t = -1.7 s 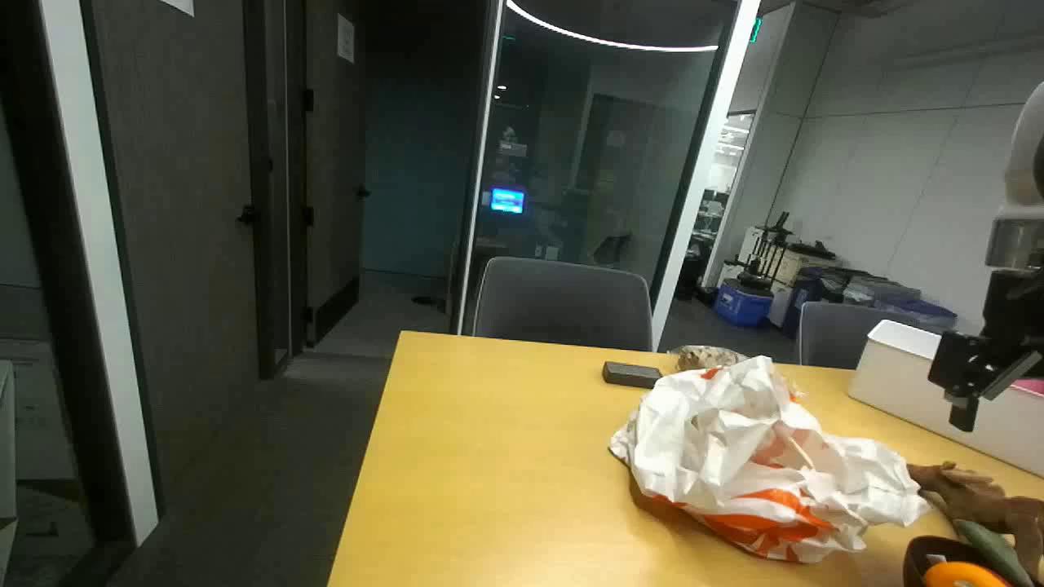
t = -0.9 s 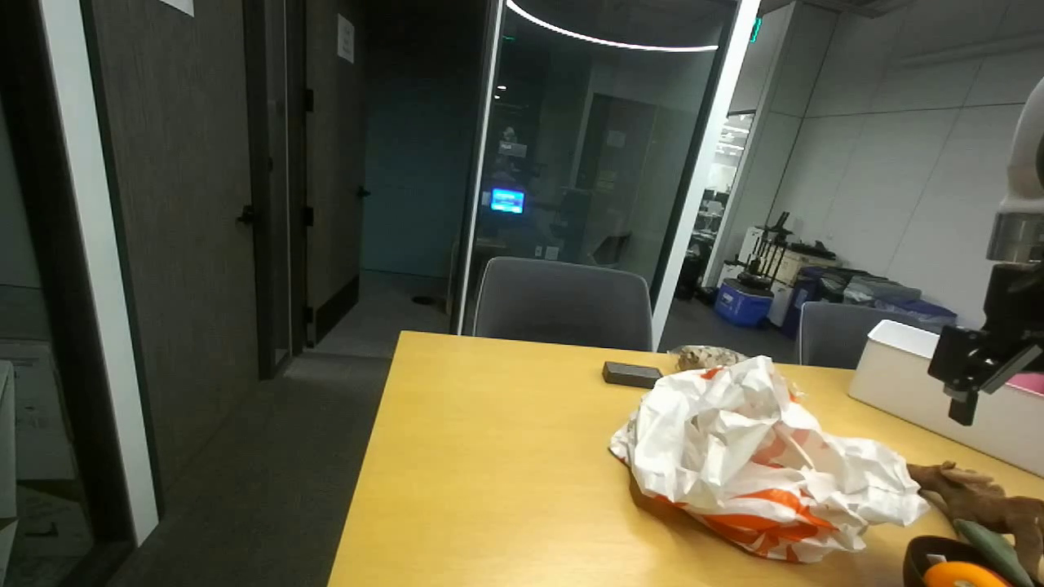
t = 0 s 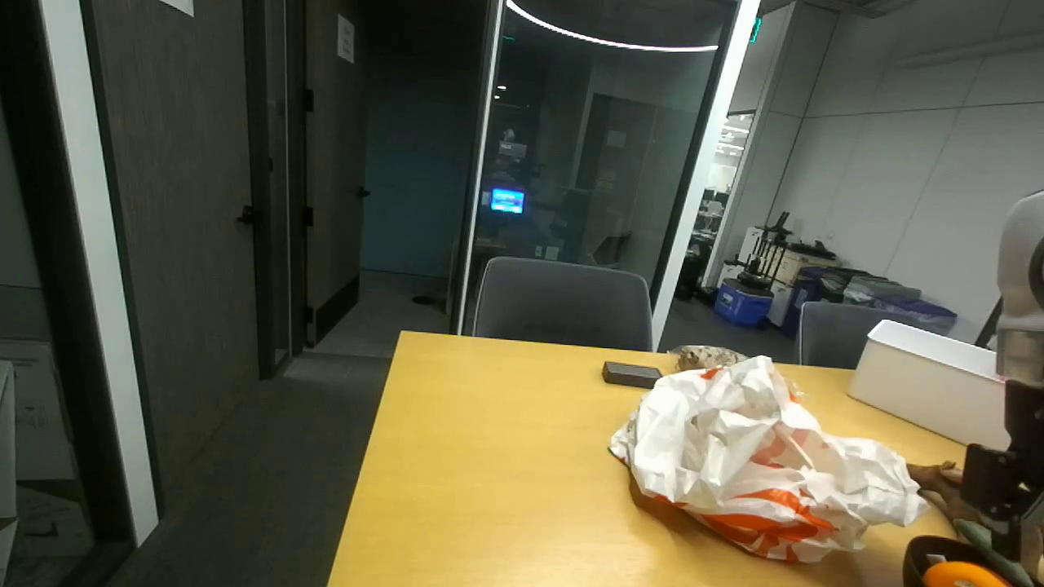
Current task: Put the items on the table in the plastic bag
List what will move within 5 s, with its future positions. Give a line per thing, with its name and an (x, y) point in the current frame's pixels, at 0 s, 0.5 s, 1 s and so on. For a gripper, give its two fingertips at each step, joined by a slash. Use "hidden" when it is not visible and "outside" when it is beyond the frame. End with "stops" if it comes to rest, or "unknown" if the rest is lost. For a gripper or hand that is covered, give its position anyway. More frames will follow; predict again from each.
orange fruit: (966, 582) (966, 582) (967, 581) (969, 573) (961, 492) (930, 407) (826, 387) (791, 409) hidden hidden hidden
gripper: outside/(1010, 556) outside outside outside (1035, 538)/(979, 528) (974, 407)/(927, 406) (859, 399)/(823, 402) (810, 410)/(779, 413) (841, 400)/(789, 402) (973, 422)/(902, 415) outside/(958, 465)

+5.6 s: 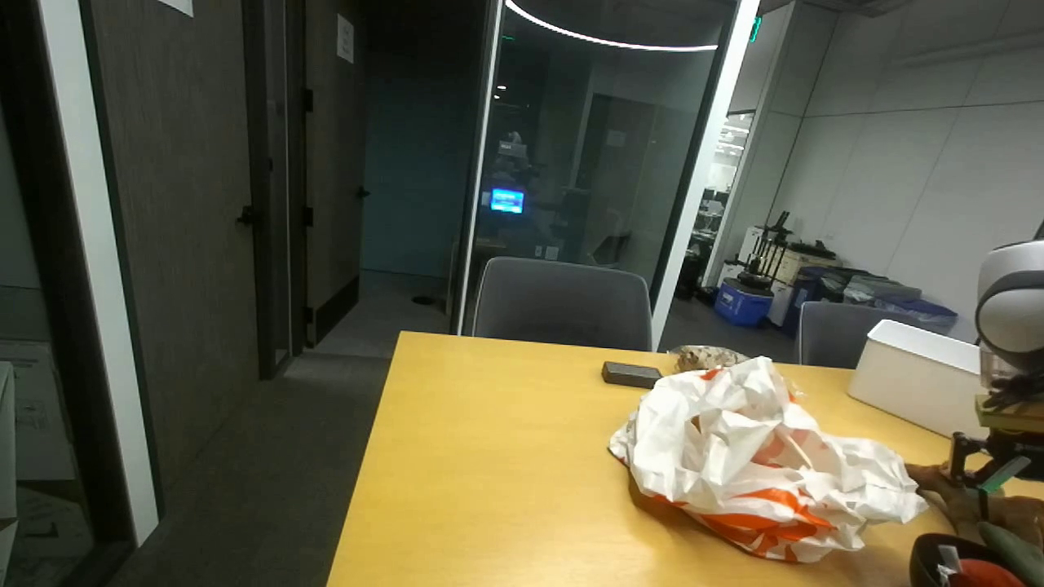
brown plush moose: (990, 505) (990, 505) (990, 505) (990, 506) (990, 507) (991, 505) (993, 502) (999, 486) (1016, 419) (964, 375) (927, 368)
gripper: outside/(988, 518) outside/(989, 528) outside/(997, 521) outside/(965, 505) outside/(979, 501) outside/(962, 488) (981, 521)/(933, 506) (1016, 512)/(1005, 510) outside/(1042, 442) (967, 374)/(960, 373) (878, 361)/(871, 361)

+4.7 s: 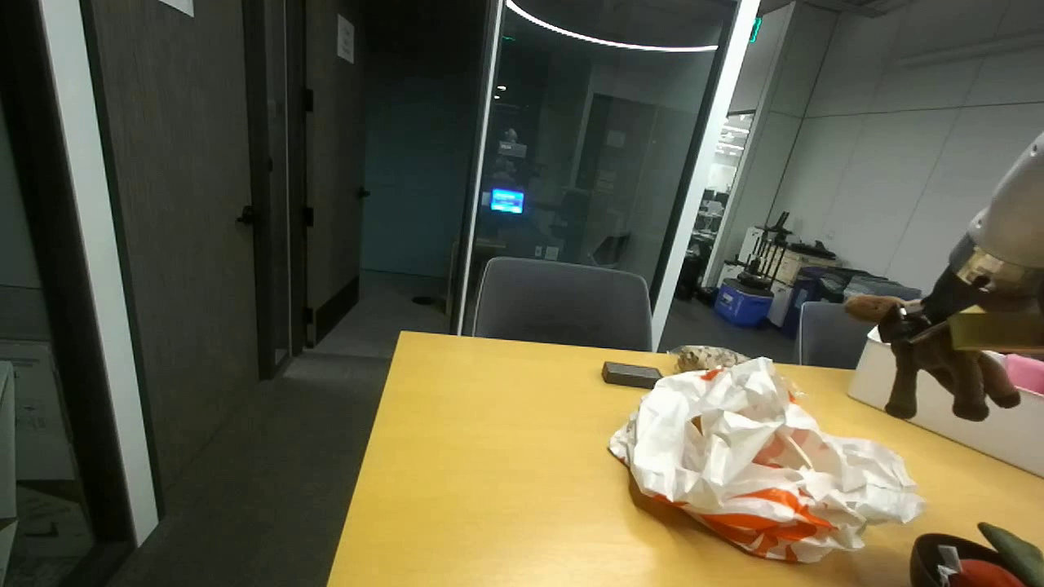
brown plush moose: (940, 354) (916, 381) (892, 409) (867, 432) (840, 442) (817, 451) (807, 457) (814, 459) stops
gripper: (927, 350)/(920, 350) (843, 385)/(837, 386) (860, 423)/(852, 424) (864, 426)/(857, 428) (820, 424)/(814, 427) (799, 442)/(788, 446) (822, 429)/(780, 440) (908, 422)/(846, 438) (1006, 459)/(933, 473) (1032, 511)/(964, 521) (1038, 525)/(971, 535)

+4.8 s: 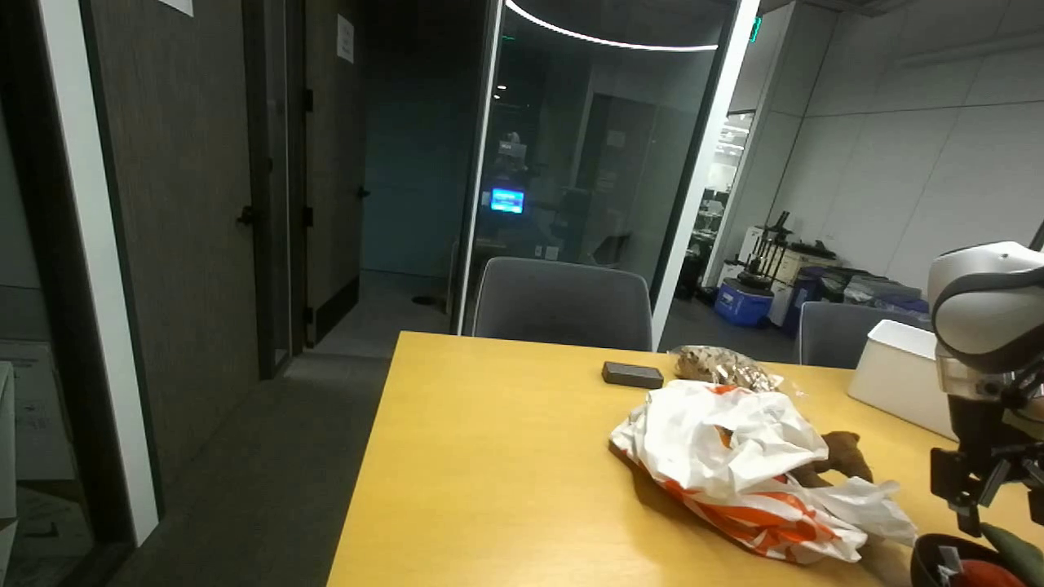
red plush radish with green leaves: (1003, 564) (1003, 564) (1003, 567) (999, 574) (998, 577) (1003, 575) (1007, 573) (1010, 552) (1002, 504) (955, 448) (860, 440)
gripper: (1040, 524)/(973, 534) (1028, 531)/(967, 539) (1037, 563)/(989, 575) (1028, 581)/outside outside outside outside/(1039, 580) outside outside/(1037, 477) (987, 414)/(978, 412) (862, 403)/(854, 402)

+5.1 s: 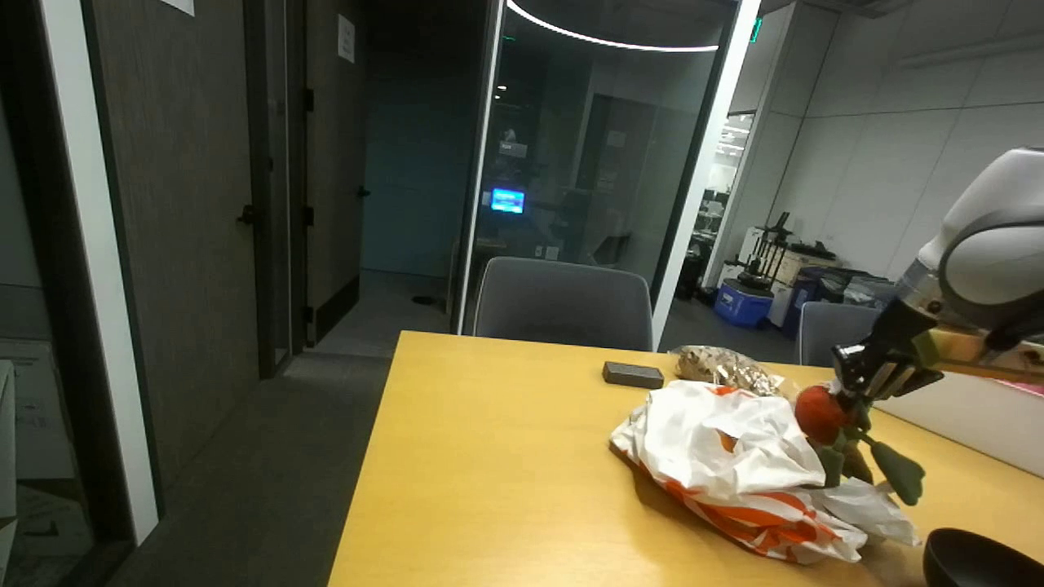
red plush radish with green leaves: (847, 440) (831, 457) (824, 462) (818, 466) stops
gripper: (853, 407)/(845, 406) (825, 429)/(818, 429) (796, 434)/(789, 435) (804, 445)/(779, 449) (884, 428)/(825, 432) (922, 463)/(849, 459) (884, 486)/(810, 466) (904, 509)/(826, 487) (903, 526)/(825, 504) (883, 532)/(835, 519) (873, 529)/(861, 526)

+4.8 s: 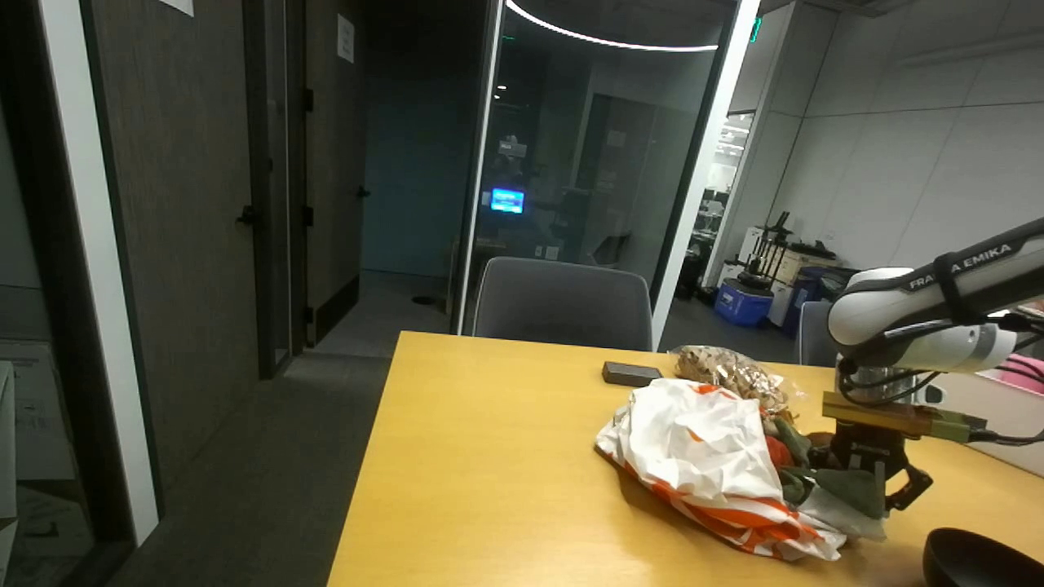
brown plush moose: (811, 455) (824, 449) (838, 439) (849, 433) (842, 423) (827, 419) (810, 422) (793, 425) (784, 430) (779, 436) (775, 440)
red plush radish with green leaves: (812, 471) (818, 467) (825, 471) (824, 477) (822, 479) (821, 481) (819, 485) (818, 488) (814, 492) (809, 496) (806, 499)
gripper: (871, 533)/(852, 527) (886, 519)/(875, 516) (913, 493)/(902, 490) (934, 468)/(922, 464) (923, 451)/(912, 448) (890, 445)/(880, 442) (871, 442)/(860, 441) (829, 443)/(820, 442) (797, 448)/(789, 447) (786, 468)/(778, 467) (792, 478)/(777, 477)

